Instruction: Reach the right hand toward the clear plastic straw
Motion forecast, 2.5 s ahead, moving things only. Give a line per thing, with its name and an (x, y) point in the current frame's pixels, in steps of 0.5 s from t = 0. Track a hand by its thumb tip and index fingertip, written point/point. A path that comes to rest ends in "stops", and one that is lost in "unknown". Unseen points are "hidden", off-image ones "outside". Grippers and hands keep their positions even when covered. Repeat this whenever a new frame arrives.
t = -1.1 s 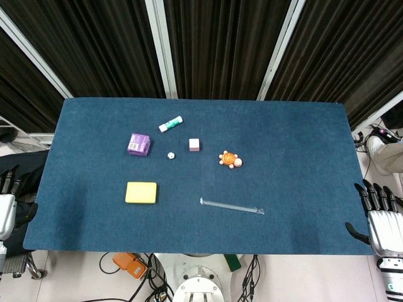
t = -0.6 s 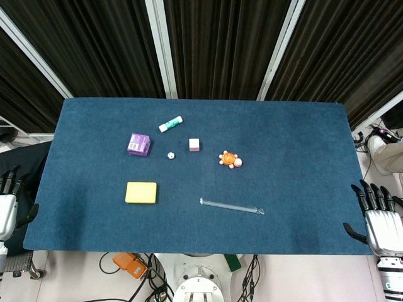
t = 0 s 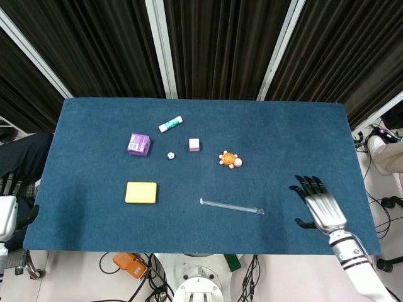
right robot hand: (296, 219)/(290, 187) (253, 218)/(245, 195) (243, 217)/(238, 199) (238, 216)/(235, 203) (236, 212)/(234, 204) (236, 205)/(234, 198)

